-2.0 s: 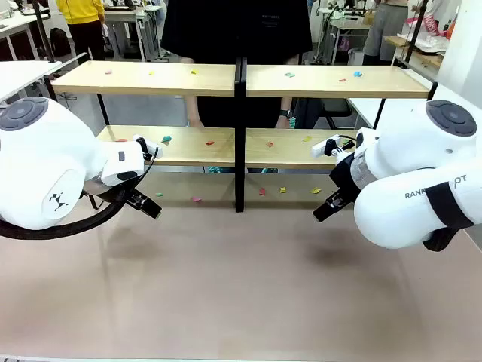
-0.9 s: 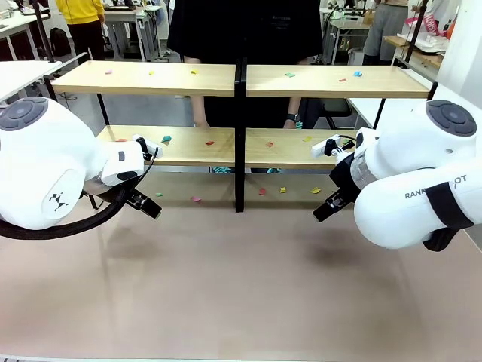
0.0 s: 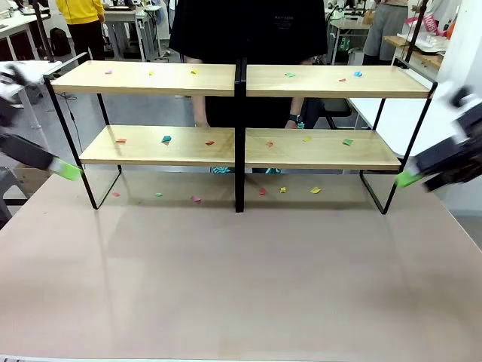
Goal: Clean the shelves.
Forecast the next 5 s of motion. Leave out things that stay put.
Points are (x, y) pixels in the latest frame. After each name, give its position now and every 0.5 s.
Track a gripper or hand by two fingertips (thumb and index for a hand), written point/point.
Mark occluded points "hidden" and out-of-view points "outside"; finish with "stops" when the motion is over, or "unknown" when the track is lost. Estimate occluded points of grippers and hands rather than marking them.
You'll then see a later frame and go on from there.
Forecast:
turquoise chenille duster: (278, 159) (277, 159) (276, 158) (285, 143) (264, 97) (244, 26) (274, 10) (309, 5) (337, 14) stops
hand on the right: (282, 145)/(285, 156) (282, 145)/(284, 156) (281, 143)/(283, 155) (281, 130)/(285, 142) (263, 99)/(266, 109) (252, 36)/(251, 44) (260, 2)/(260, 10) (290, 10)/(287, 17) (312, 26)/(307, 33) stops
robot's left gripper: (98, 185)/(89, 175) outside outside (5, 89)/outside (5, 85)/outside (19, 87)/outside (12, 84)/outside stops
robot's right gripper: (410, 196)/(384, 191) outside outside outside outside outside/(480, 72) outside/(480, 72) outside/(480, 72) outside/(480, 72) outside (464, 37)/outside

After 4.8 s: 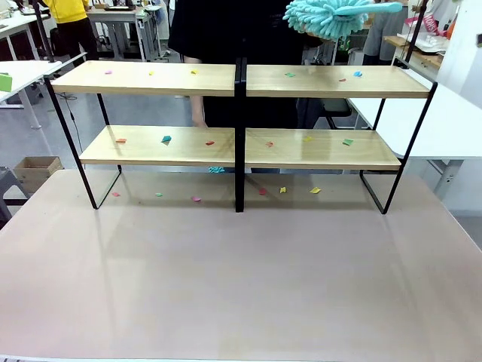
turquoise chenille duster: (216, 166) (216, 166) (217, 166) (217, 166) (218, 166) (220, 166) (224, 166) (227, 166) (233, 163) (246, 154) (259, 146)
hand on the left: (208, 146)/(204, 157) (208, 146)/(204, 157) (208, 146)/(205, 157) (209, 146)/(205, 157) (210, 146)/(206, 157) (212, 146)/(208, 157) (216, 147)/(212, 158) (215, 154)/(212, 163) (215, 153)/(213, 161) (225, 131)/(222, 139) (236, 110)/(232, 117)
hand on the right: (311, 25)/(307, 32) (311, 26)/(307, 33) (311, 25)/(306, 32) (310, 24)/(306, 31) (310, 24)/(306, 31) (311, 25)/(306, 32) (318, 48)/(317, 57) (315, 101)/(315, 112) (295, 151)/(294, 163) (281, 140)/(280, 151) (268, 128)/(265, 139)
robot's right gripper: (479, 39)/outside (445, 40)/outside (353, 45)/outside (351, 36)/outside (343, 21)/(343, 4) (343, 16)/(343, 13) (344, 23)/(344, 15) outside outside stops

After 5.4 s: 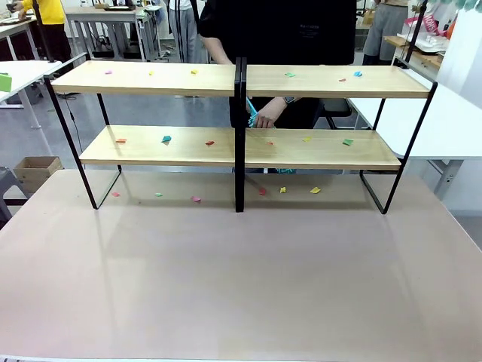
turquoise chenille duster: (463, 1) (454, 24) (475, 51) (477, 64) (477, 62) (477, 62) (456, 24) (408, 22) (338, 19) (249, 18) (232, 26)
turquoise chenille duster: (270, 139) (253, 99) (254, 87) (270, 112) (324, 119) (367, 124) (351, 114) (274, 141) (212, 162) hidden (221, 164)
orange paper scrap: (270, 144) (270, 144) (270, 144) (271, 144) hidden hidden (384, 196) stops
yellow paper scrap: (307, 139) (307, 139) (307, 139) (307, 139) hidden hidden (352, 183) stops
green paper scrap: (347, 142) (347, 142) (347, 142) (347, 142) (347, 142) hidden (375, 176) stops
hand on the left: (244, 92)/(240, 99) (239, 62)/(233, 71) (246, 50)/(245, 58) (270, 72)/(277, 71) (303, 85)/(308, 91) (333, 100)/(331, 109) (301, 84)/(307, 90) (250, 120)/(250, 128) (207, 152)/(203, 162) (203, 163)/(199, 171) (209, 147)/(204, 155)
hand on the right: (257, 118)/(254, 129) (291, 136)/(293, 148) (315, 143)/(317, 154) (298, 136)/(300, 148) (308, 139)/(310, 150) (308, 140)/(310, 151) (304, 140)/(306, 151) (293, 143)/(295, 154) (283, 148)/(286, 159) (284, 162)/(286, 169) (283, 154)/(286, 163)
robot's right gripper: outside outside outside outside outside outside outside outside (422, 28)/(419, 23) (260, 16)/(252, 15) (258, 28)/(251, 26)

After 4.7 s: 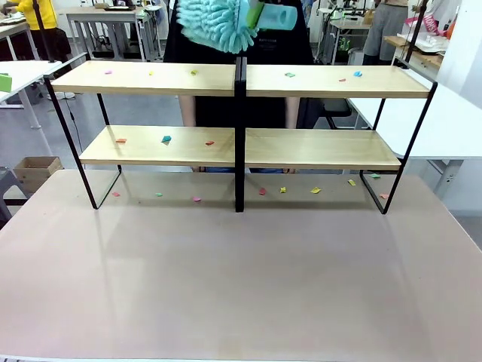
turquoise chenille duster: (232, 19) (231, 30) (200, 59) (147, 59) (106, 55) (125, 27) (187, 24) (208, 29) (255, 15) (364, 58) (420, 87)
turquoise chenille duster: hidden (221, 164) (275, 98) (275, 50) (275, 43) (309, 53) (352, 53) (372, 51) (364, 26) hidden hidden
pink paper scrap: (108, 72) (108, 72) (108, 72) hidden hidden hidden (115, 150) stops
yellow paper scrap: (151, 73) (151, 73) (151, 73) hidden hidden hidden (91, 206) stops
yellow paper scrap: (194, 72) (194, 72) (176, 72) (128, 73) (77, 94) (65, 197) (68, 227) stops
light green paper scrap: (290, 75) (290, 75) (290, 75) (290, 75) hidden hidden hidden (383, 134) (361, 135) hidden hidden
red paper scrap: (343, 80) (343, 80) (343, 80) (343, 80) (343, 80) hidden hidden hidden (405, 75) hidden hidden
hand on the left: (203, 165)/(198, 172) (213, 134)/(209, 143) (242, 70)/(239, 79) (251, 27)/(248, 42) (260, 18)/(256, 36) (286, 29)/(283, 46) (318, 33)/(315, 49) (335, 33)/(333, 44) (322, 18)/(321, 28) outside outside
hand on the right: (285, 167)/(288, 173) (282, 145)/(285, 156) (287, 139)/(290, 150) (290, 139)/(293, 150) (294, 139)/(296, 151) (297, 140)/(299, 151) (298, 140)/(301, 151) (300, 140)/(302, 151) (300, 140)/(303, 151) outside outside
robot's right gripper: (258, 26)/(251, 25) (249, 39)/(242, 38) (211, 75)/(204, 74) (162, 74)/(155, 73) (116, 73)/(108, 71) (176, 14)/(170, 9) (263, 14)/(259, 7) (263, 38)/(259, 31) (323, 10)/(320, 2) outside outside

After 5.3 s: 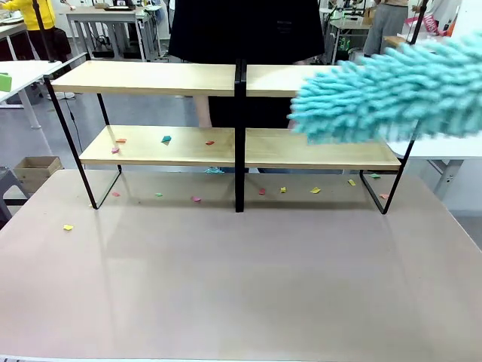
turquoise chenille duster: (429, 92) (477, 147) hidden hidden hidden hidden (468, 116) (457, 154) (454, 181) (451, 204) (449, 227)
turquoise chenille duster: (215, 164) hidden hidden hidden (202, 106) (207, 107) (203, 113) (154, 119) (151, 115) (160, 108) (170, 102)
pink paper scrap: (115, 150) (115, 150) (115, 150) (115, 150) (115, 150) (115, 150) (115, 150) hidden hidden hidden (59, 192)
orange paper scrap: (120, 141) (120, 141) (120, 141) (120, 141) (120, 141) (120, 141) (120, 141) hidden hidden hidden (87, 207)
teal paper scrap: (166, 140) (166, 140) (166, 140) (166, 140) (166, 140) (166, 140) (166, 140) hidden hidden hidden (116, 187)
red paper scrap: (209, 143) (209, 143) (209, 143) (209, 143) (209, 143) (209, 143) hidden hidden hidden hidden (119, 172)
hand on the left: (215, 146)/(211, 157) (206, 154)/(203, 163) (201, 126)/(197, 135) (195, 98)/(191, 106) (189, 69)/(185, 78) (196, 61)/(190, 69) (206, 67)/(197, 75) (189, 79)/(180, 85) (191, 82)/(182, 89) (198, 84)/(190, 90) (206, 85)/(198, 92)
hand on the right: (285, 147)/(287, 158) (285, 152)/(288, 162) (286, 149)/(288, 159) (287, 146)/(289, 157) (287, 143)/(290, 154) (289, 141)/(291, 152) (290, 140)/(292, 152) (289, 140)/(292, 152) (292, 141)/(294, 152) (296, 142)/(298, 153) (299, 143)/(301, 154)

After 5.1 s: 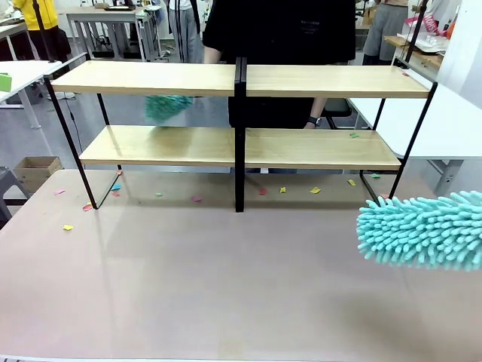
turquoise chenille duster: (448, 232) (409, 225) (379, 199) (329, 191) (316, 192) (357, 222) (318, 214) (307, 208) (329, 213) (381, 234) (422, 250)
turquoise chenille duster: (172, 100) (218, 139) (217, 159) hidden hidden (213, 155) (201, 108) (220, 157) (200, 172) (169, 171) (145, 170)
pink paper scrap: (197, 199) (197, 199) (197, 199) (197, 199) (197, 199) (197, 199) (197, 199) (197, 199) (185, 200) hidden hidden
hand on the left: (207, 85)/(200, 92) (221, 115)/(215, 122) (213, 143)/(207, 152) (205, 159)/(202, 168) (205, 161)/(201, 170) (201, 132)/(196, 140) (189, 64)/(183, 72) (215, 109)/(209, 117) (212, 126)/(203, 130) (194, 129)/(185, 128) (181, 131)/(169, 127)
hand on the right: (300, 143)/(302, 155) (301, 147)/(303, 159) (291, 150)/(293, 161) (286, 155)/(288, 165) (289, 156)/(291, 166) (286, 149)/(288, 160) (292, 143)/(294, 154) (297, 140)/(299, 151) stops
robot's right gripper: outside outside (457, 221)/(452, 219) (357, 215)/(352, 213) (346, 221)/(341, 219) (416, 239)/(411, 237) (351, 234)/(346, 232) (338, 230)/(334, 228) (352, 232)/(348, 230) outside outside

